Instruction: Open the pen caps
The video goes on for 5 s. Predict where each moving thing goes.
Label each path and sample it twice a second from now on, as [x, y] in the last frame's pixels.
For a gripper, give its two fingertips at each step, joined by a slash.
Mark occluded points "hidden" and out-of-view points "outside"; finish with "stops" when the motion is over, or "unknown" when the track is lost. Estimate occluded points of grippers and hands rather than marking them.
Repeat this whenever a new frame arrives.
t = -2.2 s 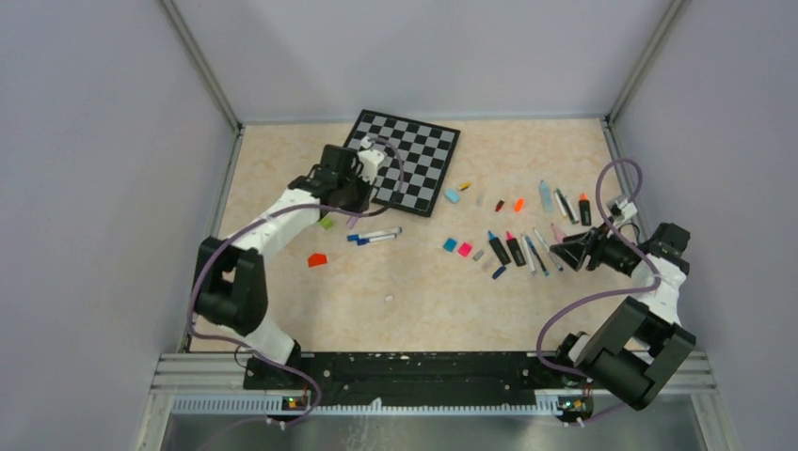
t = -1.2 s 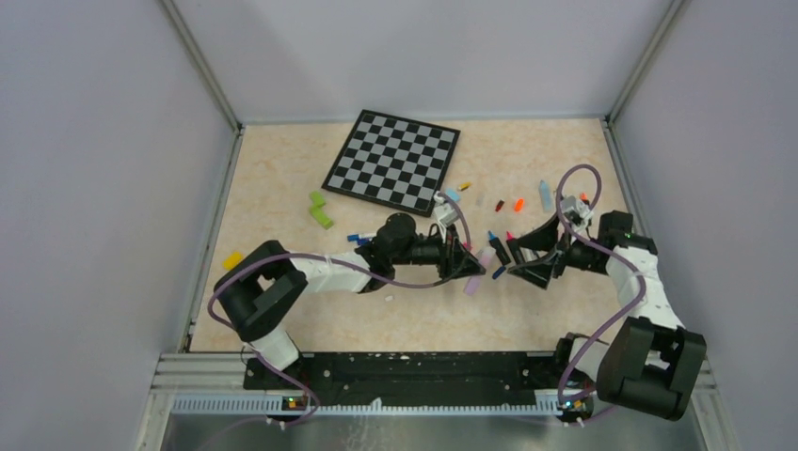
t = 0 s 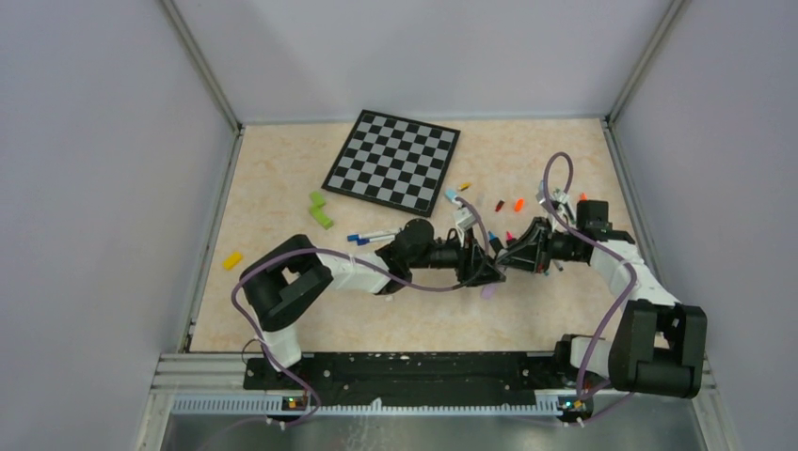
lilac highlighter body: [500, 267] [500, 265] [499, 264] [500, 254] [510, 229] [528, 218] [560, 227] [568, 237] [527, 262] [485, 287] [478, 289]
lilac highlighter cap: [487, 290] [487, 285] hidden [494, 269] [480, 283] [458, 280] [434, 261] [420, 263] hidden hidden hidden
robot's left gripper: [501, 267]/[506, 277] [480, 269]/[487, 288] [493, 278]/[495, 286] [496, 286]/[496, 286] [479, 308]/[479, 309] [465, 282]/[466, 284] [434, 260]/[436, 262] [422, 266]/[424, 268] [421, 268]/[423, 270] [424, 287]/[426, 288] [425, 288]/[427, 288]
robot's right gripper: [494, 259]/[494, 258] [495, 254]/[494, 253] [495, 252]/[494, 251] [495, 250]/[495, 250] [516, 186]/[516, 184] [519, 221]/[519, 220] [556, 211]/[558, 210] [590, 227]/[592, 226] [558, 241]/[560, 240] [475, 272]/[476, 271] [462, 294]/[463, 294]

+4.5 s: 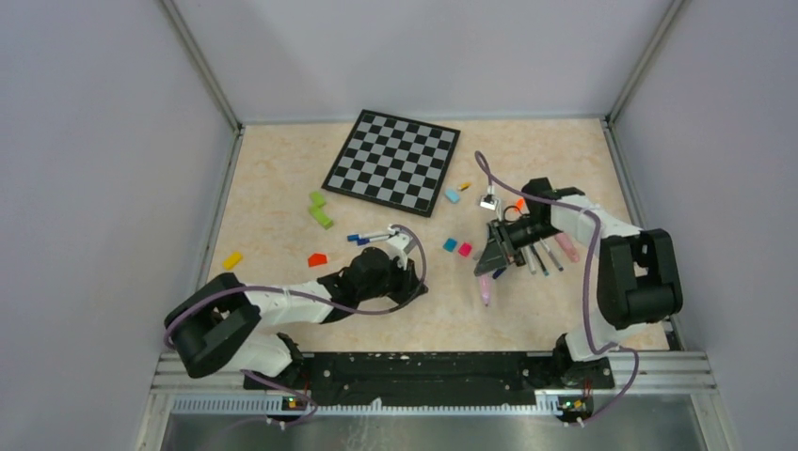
lilac highlighter body: [485, 287] [478, 289] [472, 292] stops
robot's left gripper: [424, 287]/[426, 288] [425, 287]/[427, 288] [419, 287]/[428, 289] [401, 269]/[424, 275] [358, 230]/[390, 237] [371, 215]/[388, 230] [378, 221]/[384, 228] [378, 223]/[381, 228] [376, 229]/[380, 233] stops
robot's right gripper: [476, 272]/[476, 272] [462, 295]/[463, 295] [458, 283]/[467, 283] [471, 268]/[480, 261] [511, 252]/[522, 244] stops

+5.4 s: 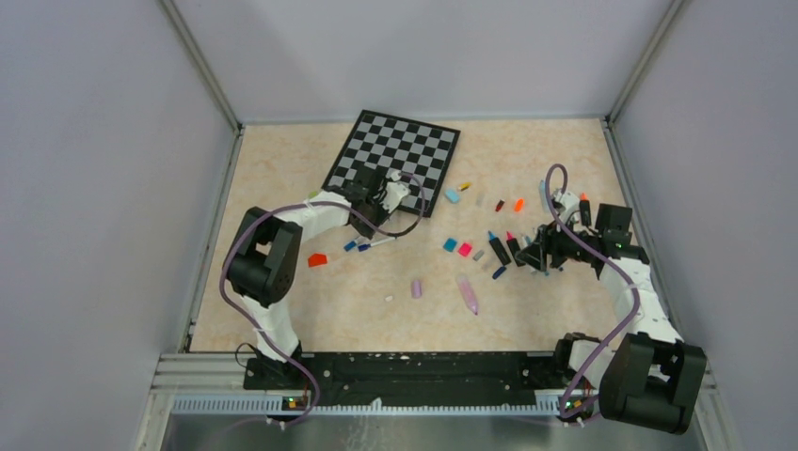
long white marker body: [372, 230] [383, 214] [443, 265] [466, 263] [485, 259] [489, 257] [489, 258] [489, 258] [490, 247] [490, 221] [490, 195]
blue marker cap: [349, 245] [364, 238] [428, 293] [453, 292] [474, 288] [479, 286] [479, 288] [481, 288] [481, 287] [477, 286] [474, 284]
robot's left gripper: [371, 232]/[371, 232] [383, 218]/[383, 218] [445, 265]/[445, 265] [473, 262]/[473, 262] [490, 259]/[490, 259] [478, 251]/[492, 266] [464, 263]/[475, 282] [482, 288]/[485, 296] [487, 294]/[488, 298] [489, 294]/[489, 294] [479, 292]/[479, 292]
robot's right gripper: [516, 254]/[528, 246] [510, 267]/[516, 253] [507, 266]/[508, 247] [497, 248]/[496, 235] [486, 250]/[485, 242] [483, 243]/[483, 242] [485, 245]/[484, 243] [485, 245]/[485, 244] [485, 246]/[485, 245] [486, 246]/[485, 245] [485, 181]/[485, 180]

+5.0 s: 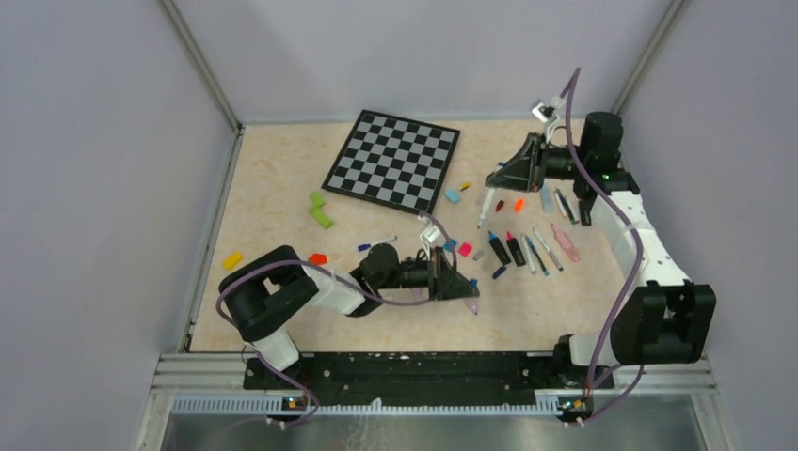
long white marker body: [490, 196] [491, 216] [488, 256] [486, 292] [482, 293] stops
blue marker cap: [474, 284] hidden hidden hidden hidden [435, 295] stops
robot's left gripper: [479, 290]/[479, 290] [461, 302]/[461, 302] [440, 290]/[440, 290] [434, 288]/[435, 288] [431, 289]/[434, 290] [430, 289]/[436, 290] [427, 278]/[436, 281] [378, 228]/[408, 246] [365, 230]/[383, 244] [373, 237]/[382, 245] [374, 241]/[379, 245]
robot's right gripper: [484, 182]/[484, 181] [487, 205]/[487, 204] [483, 265]/[484, 265] [476, 280]/[477, 280] [477, 282]/[479, 281] [476, 282]/[479, 281] [475, 280]/[478, 278] [489, 264]/[491, 259] [504, 258]/[506, 253] stops

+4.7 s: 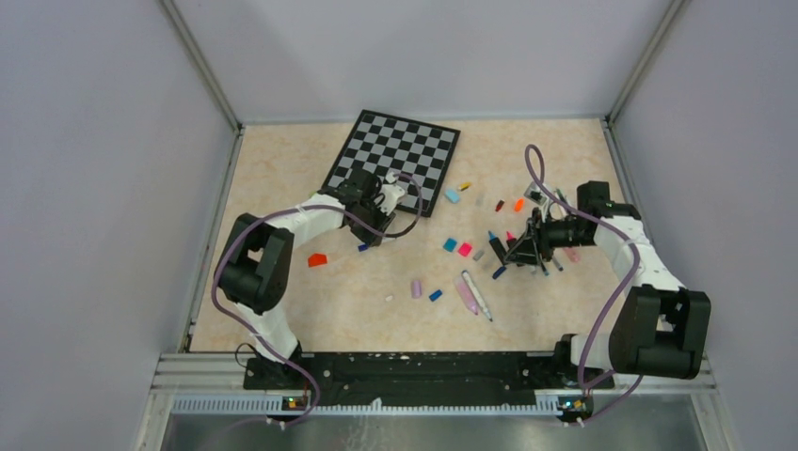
short white marker body: [380, 238] [378, 237] [373, 242] [408, 248] [447, 265] [476, 281] [481, 289] [481, 292] [481, 293] [480, 285] [479, 278]
dark blue marker cap: [364, 247] [365, 250] [363, 257] [401, 268] [434, 284] [459, 297] [463, 303] [463, 306] [463, 305] [459, 289] [455, 275]
robot's left gripper: [373, 239]/[379, 244] [374, 244]/[377, 247] [373, 248]/[373, 248] [408, 253]/[408, 253] [460, 279]/[460, 279] [474, 286]/[474, 286] [476, 294]/[476, 294] [478, 297]/[478, 297] [478, 295]/[480, 297] [449, 259]/[459, 282] [451, 264]/[460, 277]
robot's right gripper: [505, 258]/[507, 253] [505, 258]/[508, 253] [506, 260]/[508, 254] [502, 289]/[500, 268] [493, 293]/[485, 267] [492, 292]/[483, 270] [491, 300]/[481, 286] [486, 298]/[481, 291] [481, 295]/[480, 294] [482, 296]/[481, 295] [475, 282]/[475, 280]

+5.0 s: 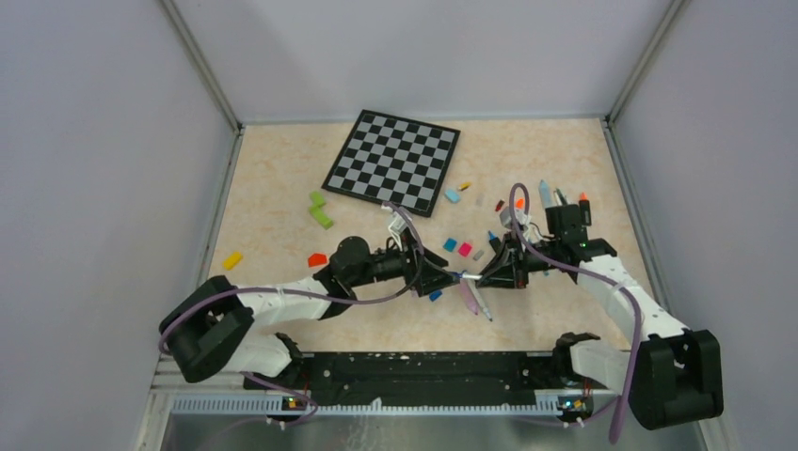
robot's left gripper: [449, 263]/[459, 278] [458, 267]/[463, 272] [461, 269]/[463, 270] [462, 269]/[463, 269] [462, 269]/[463, 269] [441, 262]/[442, 262] [426, 252]/[429, 252] [445, 269]/[452, 264] [456, 268]/[462, 261] [463, 267]/[466, 262] [464, 266]/[464, 266]

